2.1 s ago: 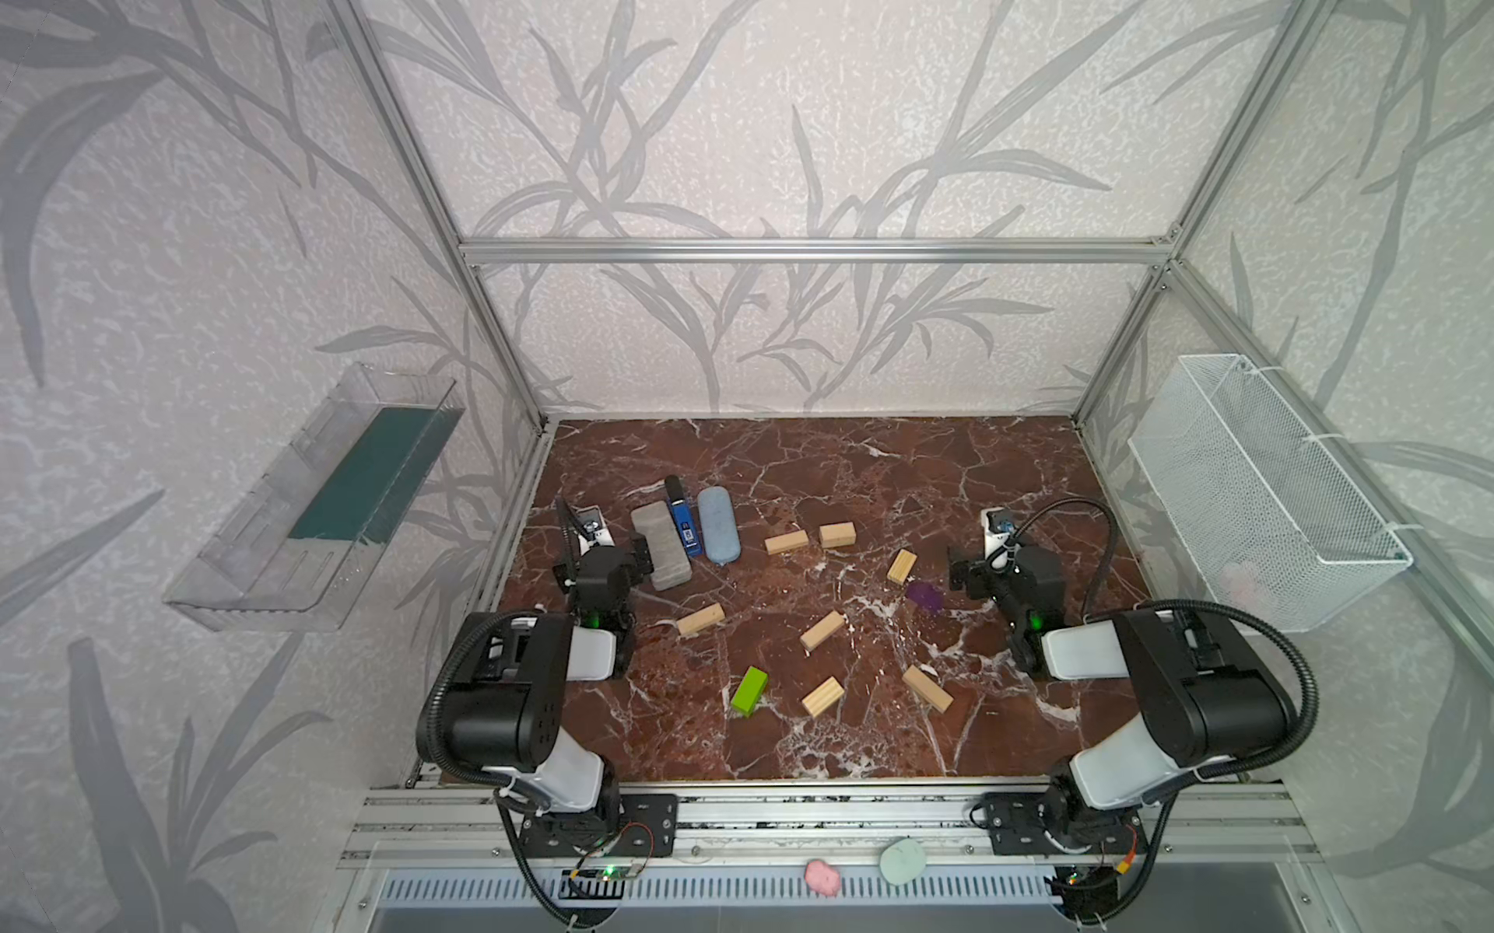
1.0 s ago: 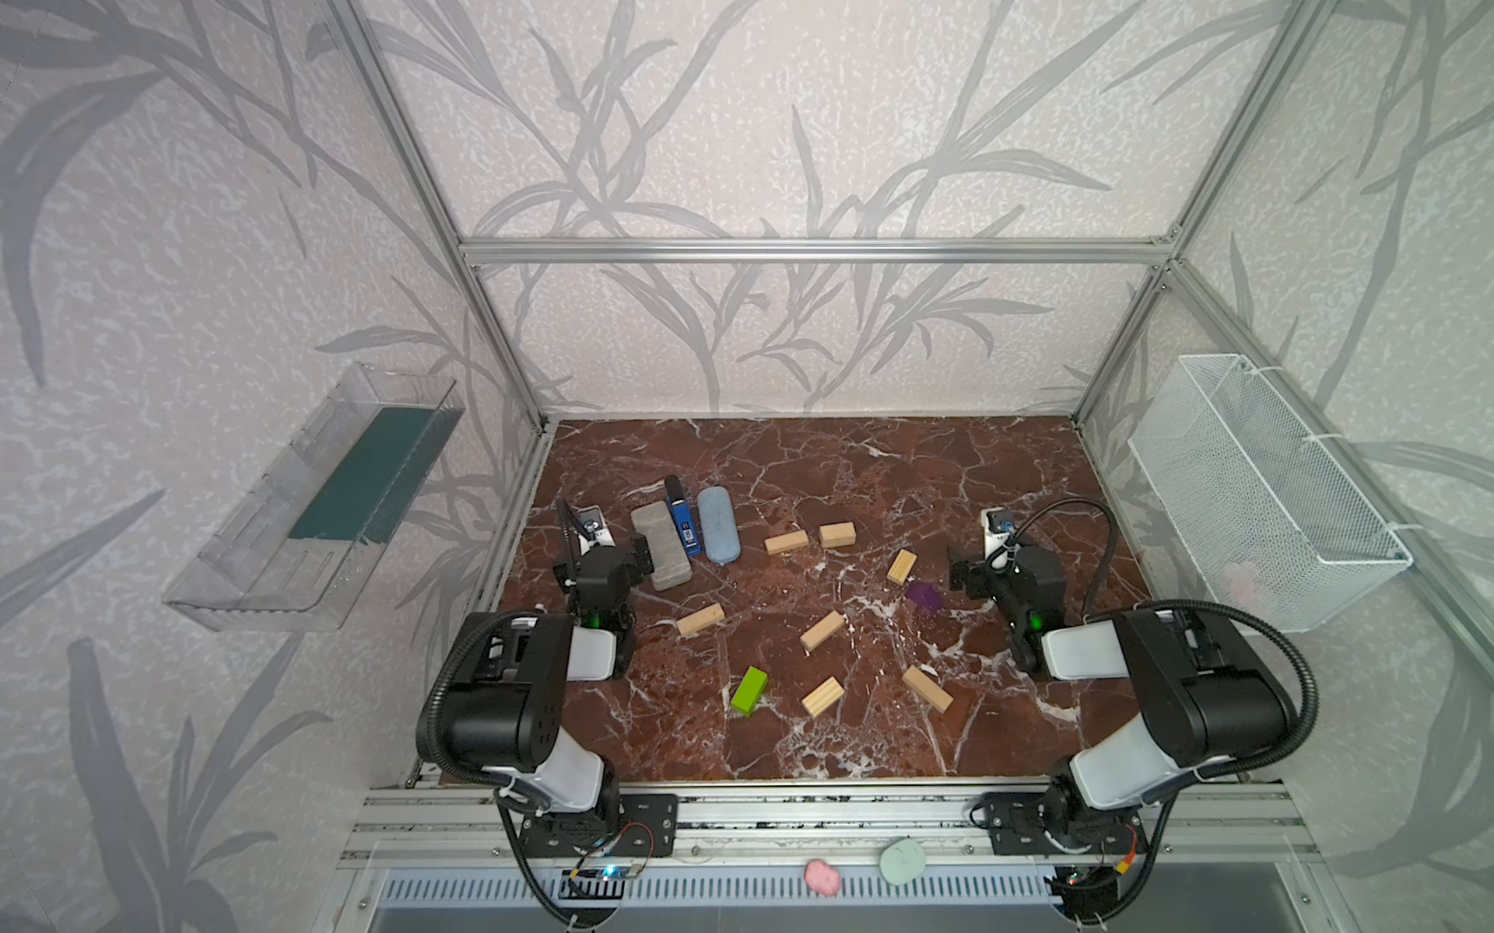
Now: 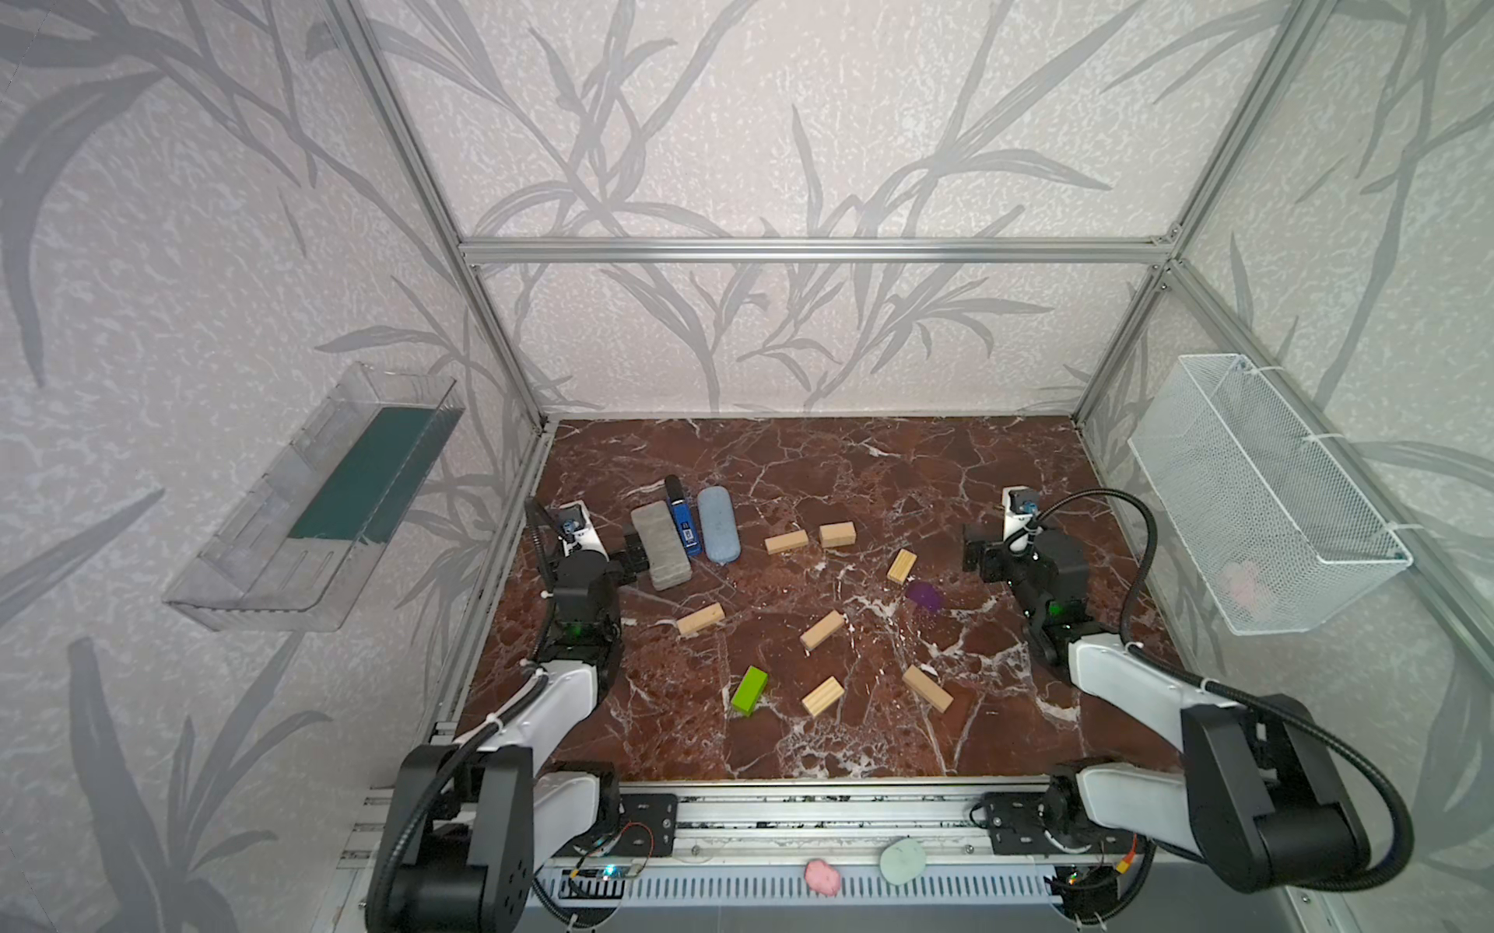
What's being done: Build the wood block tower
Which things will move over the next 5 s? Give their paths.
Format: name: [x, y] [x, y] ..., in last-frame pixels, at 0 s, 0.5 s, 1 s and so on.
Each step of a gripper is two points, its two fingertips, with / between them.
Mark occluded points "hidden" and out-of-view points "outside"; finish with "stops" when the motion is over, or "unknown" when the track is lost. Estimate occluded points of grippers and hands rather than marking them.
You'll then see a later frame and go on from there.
robot's left gripper: [563, 541]/[623, 523] [569, 547]/[620, 516] [648, 551]/[698, 534] [729, 536]/[781, 542] [765, 525]/[807, 535] [776, 525]/[813, 535] [782, 542]/[812, 550] [788, 549]/[809, 556] [789, 547]/[802, 552] [787, 569]/[798, 570] [785, 599]/[796, 598]
robot's right gripper: [965, 525]/[1025, 519] [964, 527]/[1017, 540] [906, 577]/[955, 577] [861, 613]/[906, 594] [867, 609]/[912, 586] [868, 605]/[914, 581] [869, 605]/[914, 581] [869, 605]/[914, 581] [870, 604]/[915, 580] [875, 606]/[921, 584] [889, 624]/[938, 611]

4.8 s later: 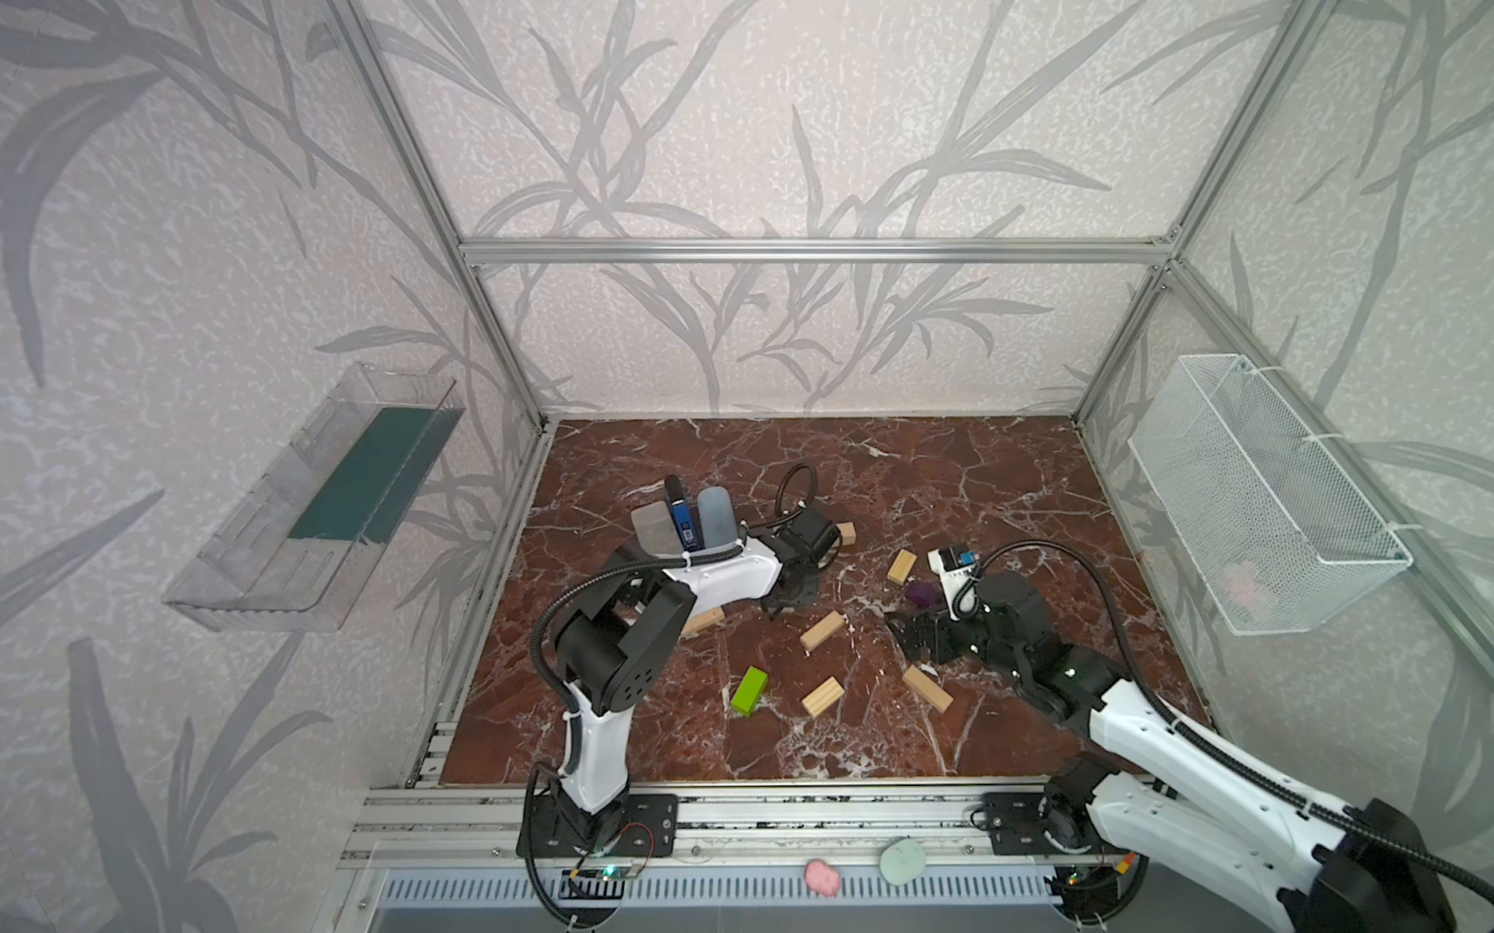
robot's left gripper: [784, 592]/[795, 592] [780, 609]/[793, 608] [781, 609]/[794, 609] [778, 608]/[802, 609] [757, 600]/[786, 599] [739, 610]/[769, 611] stops
robot's right gripper: [885, 618]/[933, 601] [889, 638]/[937, 631] [885, 640]/[933, 635] [883, 637]/[933, 632] [859, 643]/[907, 640] [818, 655]/[850, 658] [806, 645]/[830, 651] [809, 637]/[828, 644] [815, 627]/[828, 632] [809, 608]/[819, 612] [805, 603]/[814, 606]

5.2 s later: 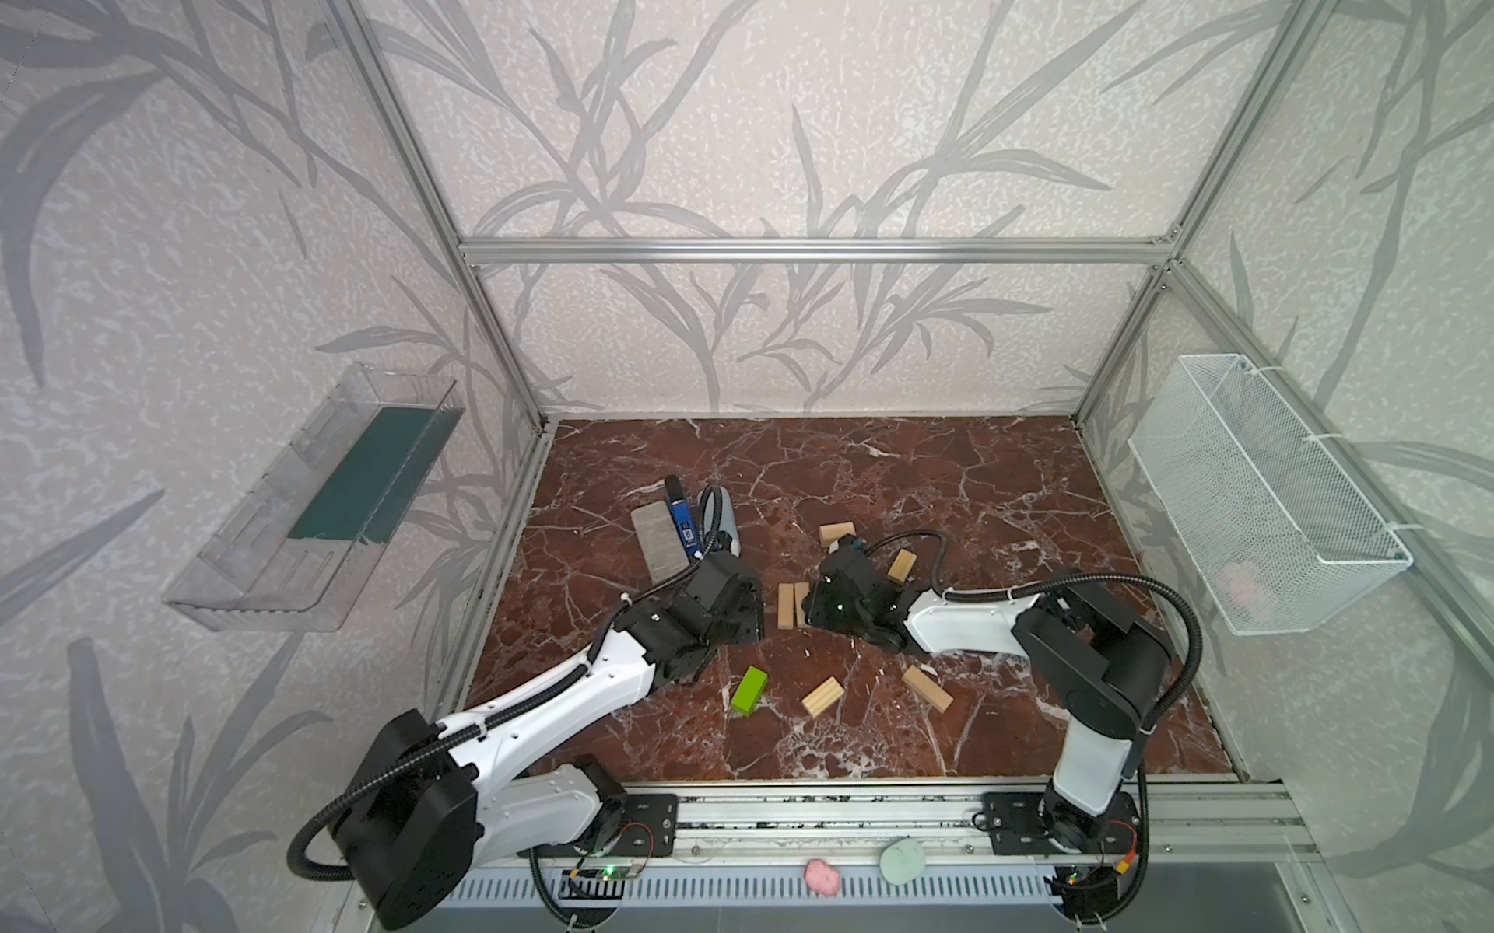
robot's left gripper: [728, 607]/[760, 605] [728, 606]/[761, 604] [730, 606]/[762, 604] [729, 606]/[762, 604] [730, 606]/[762, 604] [730, 607]/[762, 605] [706, 605]/[747, 604] [694, 608]/[738, 605] [698, 601]/[744, 597] [700, 613]/[747, 609] [703, 632]/[743, 628]
robot's right gripper: [804, 603]/[812, 606] [803, 604]/[811, 606] [801, 605]/[809, 607] [798, 607]/[807, 609] [794, 605]/[804, 608] [791, 597]/[807, 600] [808, 600]/[843, 590] [817, 653]/[855, 621] [818, 642]/[856, 605] stops

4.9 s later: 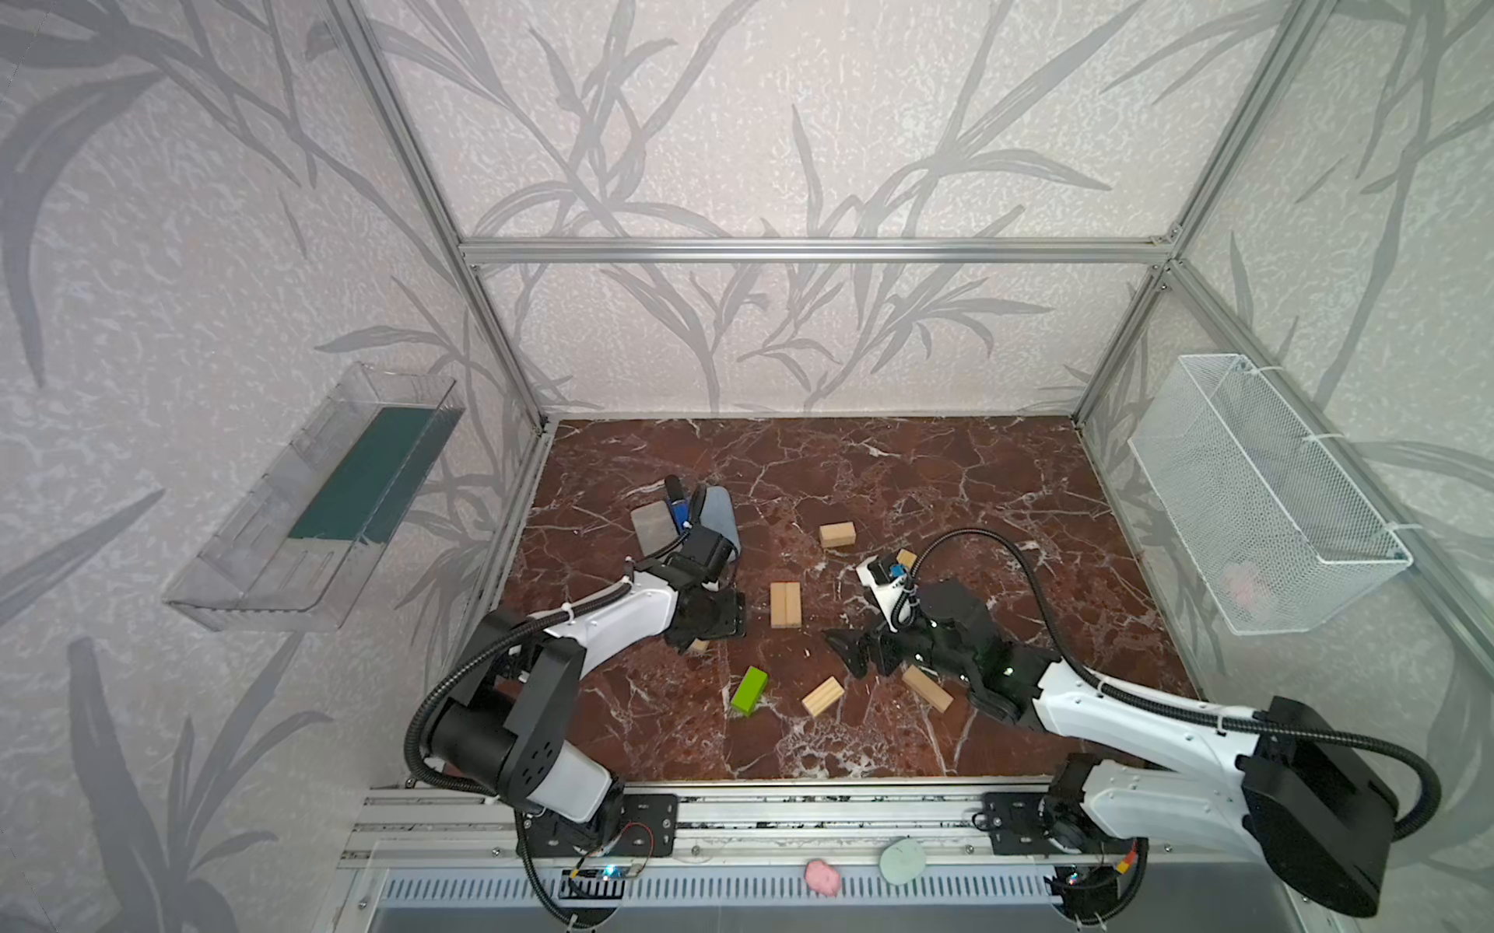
plain wooden block: [700, 620] hidden hidden hidden hidden hidden [765, 605] [776, 599] stops
robot's left gripper: [700, 630]/[742, 626] [706, 635]/[738, 633] [706, 634]/[729, 633] [709, 634]/[727, 633] [711, 634]/[721, 633] [733, 620]/[743, 619] [766, 602]/[776, 602] stops

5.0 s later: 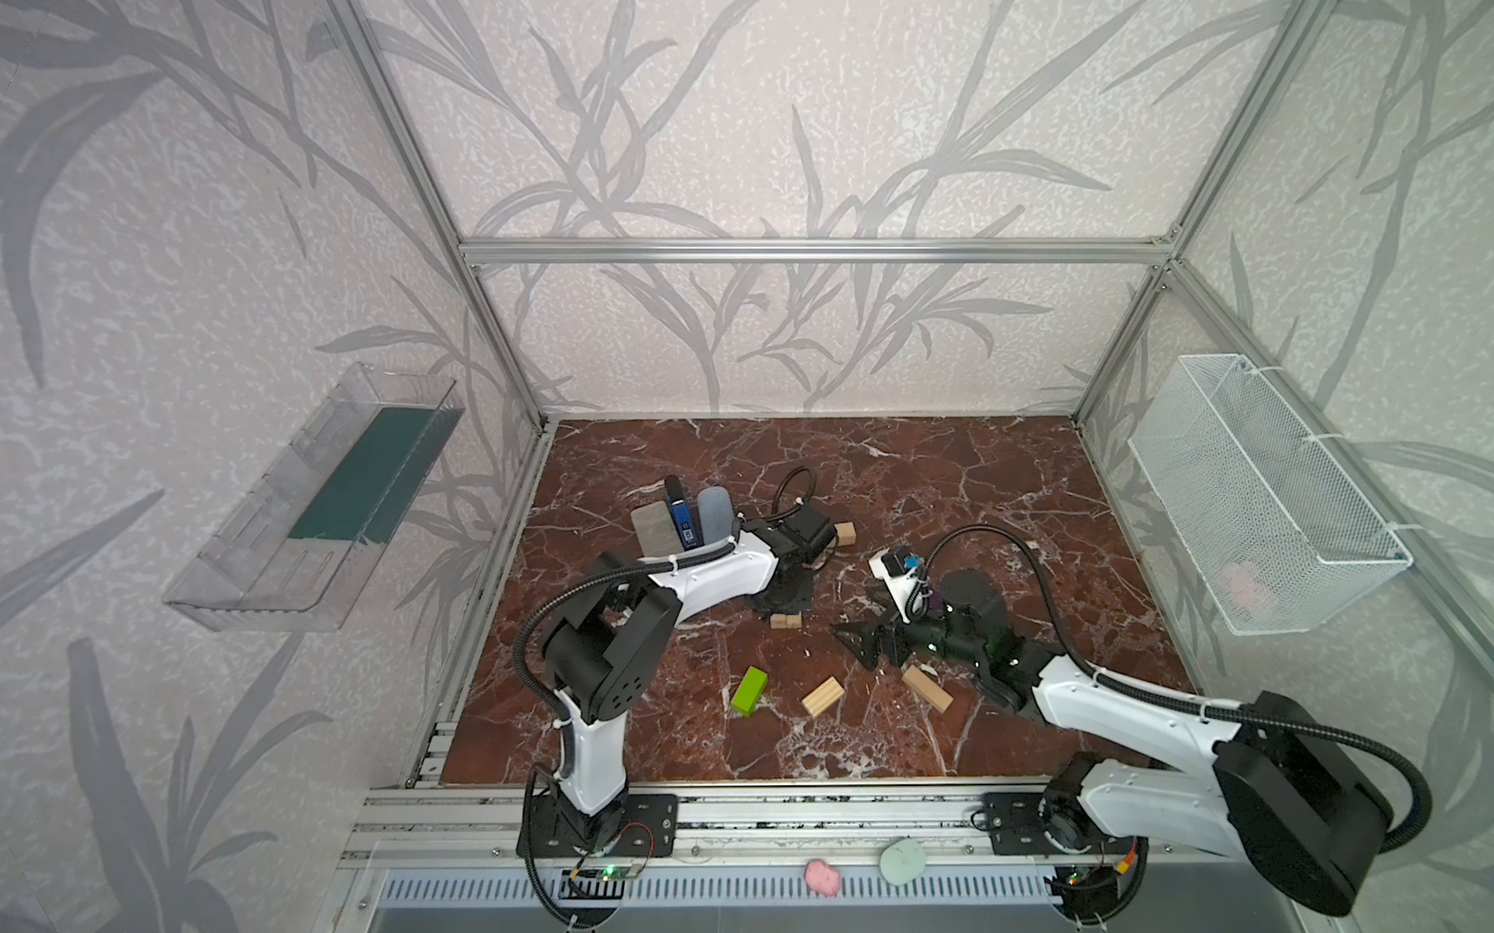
robot's right gripper: [832, 628]/[866, 594] [832, 627]/[867, 594] [833, 627]/[867, 594] [833, 627]/[867, 594] [833, 627]/[867, 594] [833, 627]/[867, 594] [833, 627]/[867, 594] [848, 620]/[890, 595] [884, 636]/[937, 626] [889, 670]/[939, 662] [891, 689]/[932, 680]

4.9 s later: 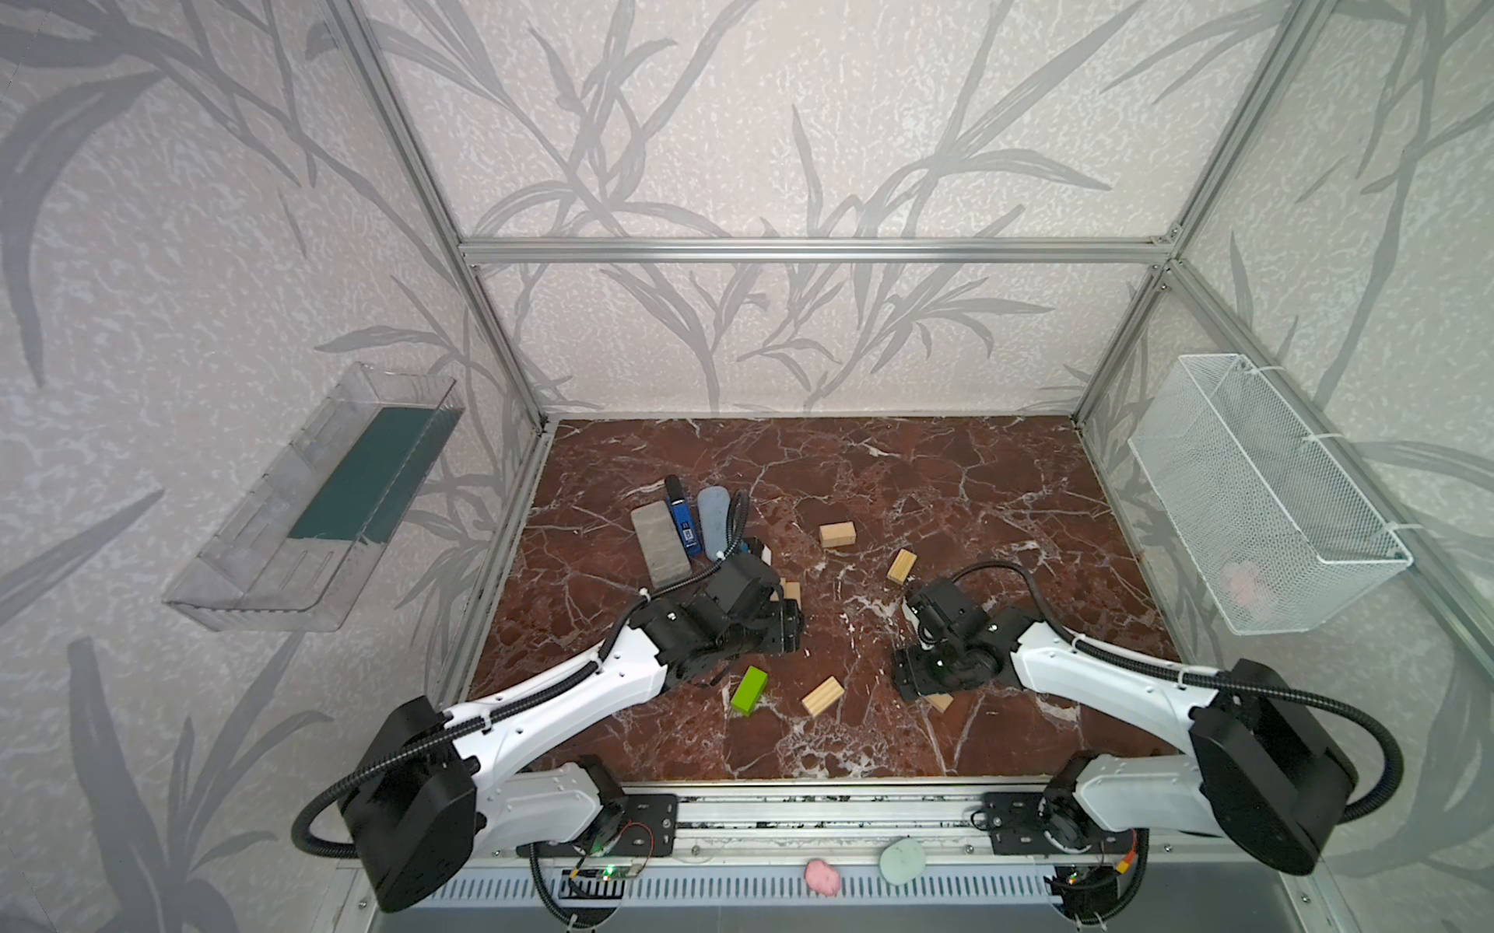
plain wooden block: [927, 688] hidden hidden hidden hidden hidden hidden hidden [803, 602] stops
robot's left gripper: [761, 622]/[802, 621] [756, 624]/[799, 623] [755, 623]/[797, 622] [754, 624]/[797, 624] [754, 621]/[798, 623] [735, 616]/[781, 618] [699, 606]/[746, 601] [685, 614]/[732, 607] stops
robot's right gripper: [892, 684]/[936, 676] [892, 707]/[923, 698] [898, 703]/[924, 698] [901, 706]/[922, 701] [903, 695]/[919, 691] [880, 655]/[896, 652] [824, 618]/[840, 616] [800, 605]/[815, 605] [795, 596]/[810, 596] stops

